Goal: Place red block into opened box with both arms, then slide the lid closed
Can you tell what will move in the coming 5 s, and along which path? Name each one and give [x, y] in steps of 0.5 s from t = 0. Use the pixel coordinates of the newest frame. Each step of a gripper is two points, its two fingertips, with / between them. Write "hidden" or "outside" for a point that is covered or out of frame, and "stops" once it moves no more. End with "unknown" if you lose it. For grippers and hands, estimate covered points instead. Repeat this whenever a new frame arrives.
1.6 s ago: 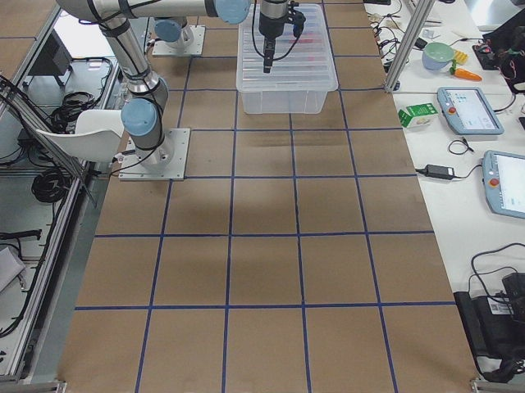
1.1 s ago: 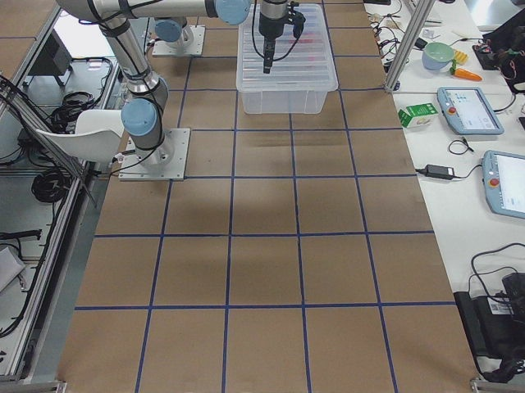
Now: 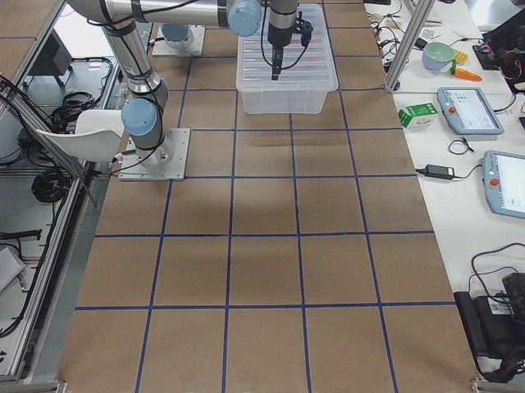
clear plastic box lid: [286, 46] [286, 46] [286, 46] [286, 46] [286, 46] [286, 46] [286, 46] [287, 50] [287, 55] [287, 60] [288, 65]
robot's left gripper: outside outside outside [280, 4]/[287, 9] [278, 9]/[286, 14] [278, 12]/[285, 18] [277, 14]/[285, 20] [278, 18]/[284, 22] [282, 15]/[285, 18] outside/[290, 0] outside
robot's right gripper: [275, 62]/[275, 79] [282, 70]/[283, 86] [288, 76]/[289, 92] [286, 82]/[287, 98] [286, 84]/[287, 100] [287, 85]/[289, 101] [288, 87]/[290, 103] [290, 91]/[292, 108] [293, 98]/[295, 115] [295, 105]/[297, 123] [296, 113]/[299, 132]

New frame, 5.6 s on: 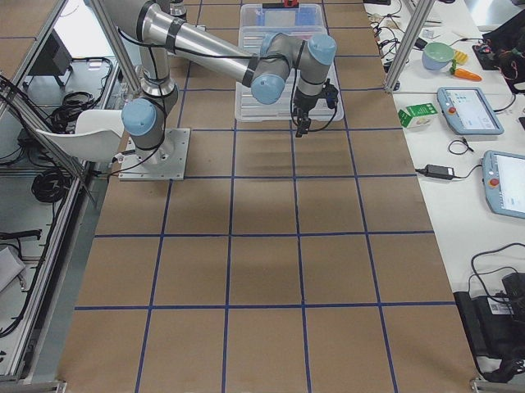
red block: [289, 2] [284, 15] [281, 24] hidden hidden hidden hidden hidden hidden hidden hidden
robot's left gripper: [288, 0]/[289, 4] [283, 13]/[283, 17] [278, 23]/[278, 27] [276, 30]/[276, 34] [274, 35]/[275, 38] [275, 37]/[275, 41] [277, 32]/[278, 39] [284, 4]/[285, 13] outside stops
robot's right gripper: [295, 117]/[298, 136] [295, 118]/[299, 137] [294, 123]/[297, 143] [295, 122]/[298, 142] [293, 117]/[296, 136] [284, 100]/[287, 120] [274, 87]/[275, 106] [273, 91]/[274, 110] [279, 103]/[283, 123] [285, 122]/[290, 142] [284, 134]/[289, 154]

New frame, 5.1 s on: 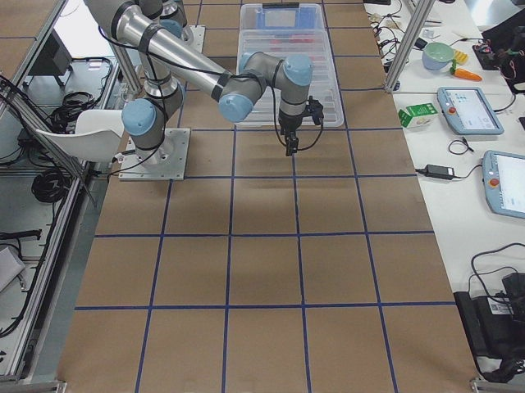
clear plastic box lid: [288, 77] [288, 75] [288, 70] [288, 64] [289, 58] [288, 53] [287, 50] [286, 47] stops
robot's right gripper: [284, 135]/[289, 155] [283, 134]/[287, 153] [284, 125]/[287, 145] [285, 116]/[287, 135] [285, 108]/[286, 126] [286, 102]/[286, 120] [286, 99]/[286, 117] [285, 96]/[285, 114] [286, 94]/[286, 112] [286, 83]/[286, 100] [269, 64]/[268, 82]

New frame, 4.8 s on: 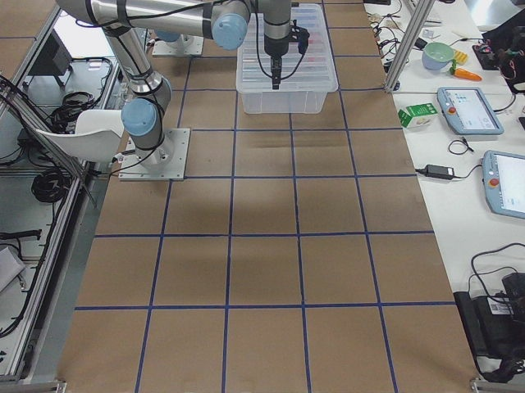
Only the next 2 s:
robot's right gripper: [276, 71]/[276, 88] [263, 59]/[262, 76] [258, 58]/[256, 75] stops

